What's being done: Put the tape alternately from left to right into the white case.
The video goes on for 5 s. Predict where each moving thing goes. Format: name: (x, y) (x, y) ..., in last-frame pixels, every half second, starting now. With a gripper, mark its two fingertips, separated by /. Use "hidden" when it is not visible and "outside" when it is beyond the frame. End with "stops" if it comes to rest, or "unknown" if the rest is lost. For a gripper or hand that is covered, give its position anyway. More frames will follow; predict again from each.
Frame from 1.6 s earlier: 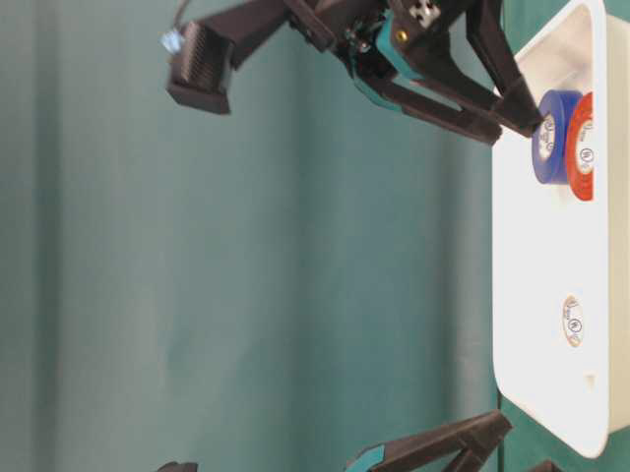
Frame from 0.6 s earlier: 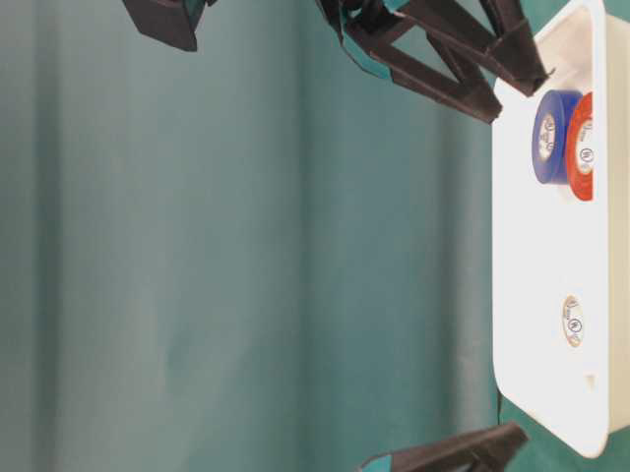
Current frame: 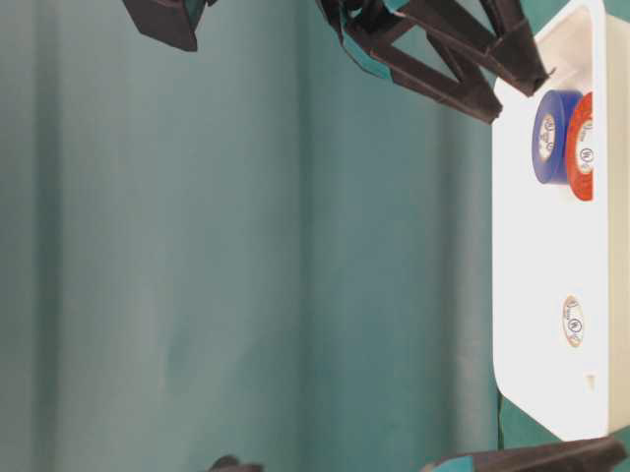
black tape roll: hidden hidden hidden hidden hidden (607, 397) (557, 372) (544, 297) (533, 258) (553, 253) (573, 249)
robot's left gripper: (606, 445)/outside outside outside outside outside (612, 441)/(618, 447) (551, 381)/(555, 385) (543, 298)/(548, 300) (534, 256)/(538, 256) (532, 247)/(538, 248) (507, 244)/(566, 251)

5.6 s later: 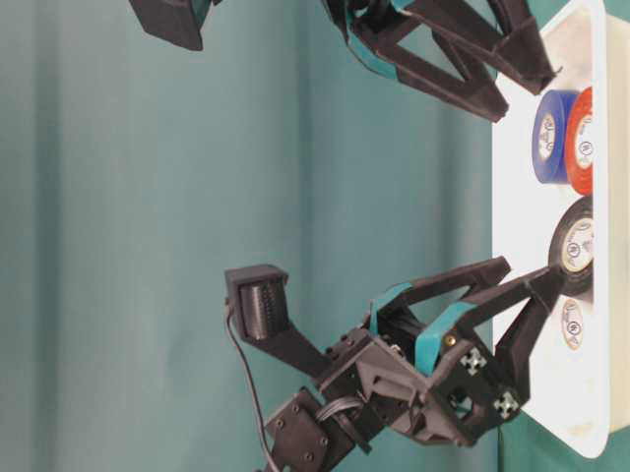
robot's left gripper: (495, 261)/(552, 270) (498, 275)/(562, 297) (524, 318)/(599, 364) (568, 370)/outside (571, 372)/outside (565, 366)/outside (554, 354)/outside (556, 354)/outside (556, 354)/outside (559, 358)/outside (561, 360)/outside
robot's right gripper: (522, 87)/(495, 113) (521, 88)/(493, 114) (522, 87)/(494, 113) (522, 88)/(494, 113) (556, 52)/(521, 90) outside outside outside outside outside outside

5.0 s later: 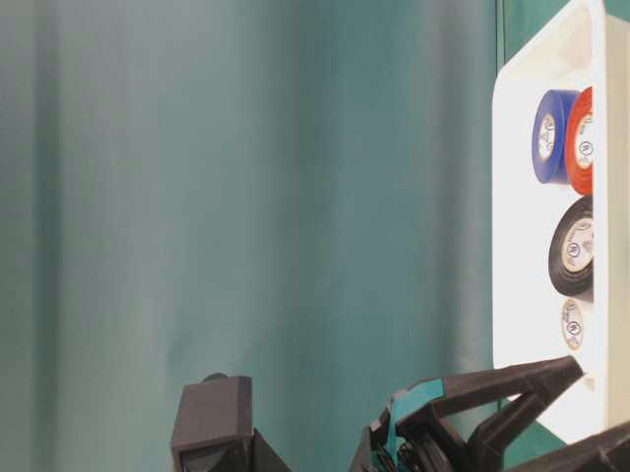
green tape roll: hidden hidden (567, 99) (532, 148) (516, 172) (507, 185) (522, 199) (537, 213) (540, 220) stops
robot's left gripper: (561, 360)/outside (561, 359)/outside (563, 361)/outside (565, 363)/outside (570, 368)/outside (576, 373)/outside stops
robot's right gripper: outside outside (571, 76)/(571, 76) (519, 160)/(519, 160) (495, 190)/(495, 190) (501, 191)/(501, 191) (498, 192)/(498, 192) (501, 201)/(491, 187) (506, 211)/(485, 181) (498, 197)/(477, 179) (501, 133)/(482, 138)

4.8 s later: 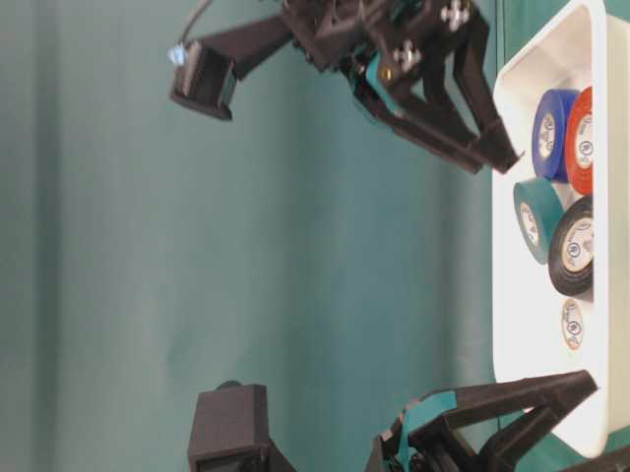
robot's left gripper: (576, 374)/outside (577, 376)/outside (578, 376)/outside (591, 385)/outside outside outside outside outside outside outside outside
robot's right gripper: (493, 166)/(475, 162) (509, 75)/(488, 99) (514, 23)/(493, 66) (514, 23)/(493, 66) (514, 22)/(492, 66) (516, 20)/(495, 64) (535, 5)/(510, 51) outside/(525, 38) stops

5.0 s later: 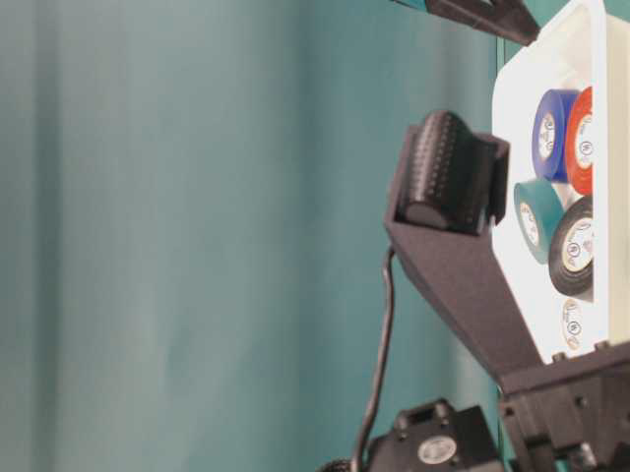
yellow tape roll: hidden hidden hidden hidden (514, 309) (493, 313) (502, 316) (539, 318) stops
robot's left gripper: outside outside outside (609, 312)/(613, 310) (491, 315)/(493, 312) (465, 323)/(466, 320) (492, 328)/(494, 325) (489, 336)/(498, 317) (472, 344)/(484, 322) (497, 345)/(519, 344) (522, 362)/(552, 379)
robot's right gripper: outside/(525, 38) outside/(525, 38) outside/(526, 37) outside/(526, 37) outside/(526, 37) outside/(527, 37) outside/(526, 37) outside/(526, 37) outside/(525, 38) outside/(523, 46) (555, 7)/(528, 55)

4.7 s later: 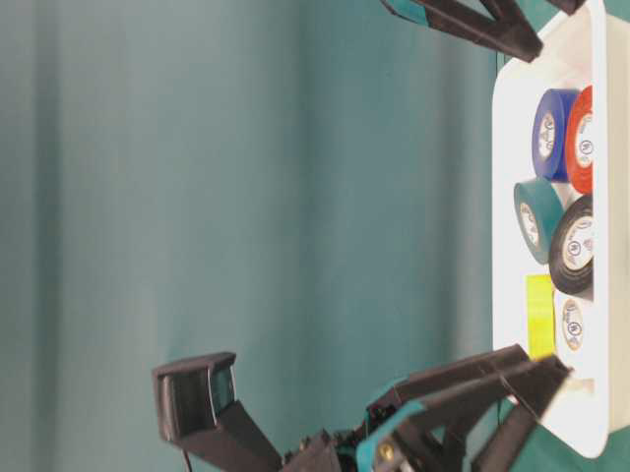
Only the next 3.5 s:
robot's left gripper: (514, 351)/(541, 360) (517, 369)/(547, 388) (511, 379)/(539, 400) (469, 418)/(489, 447) outside outside outside outside
robot's right gripper: (555, 6)/(528, 54) (554, 7)/(528, 55) (552, 7)/(526, 56) outside/(471, 34) outside outside outside outside

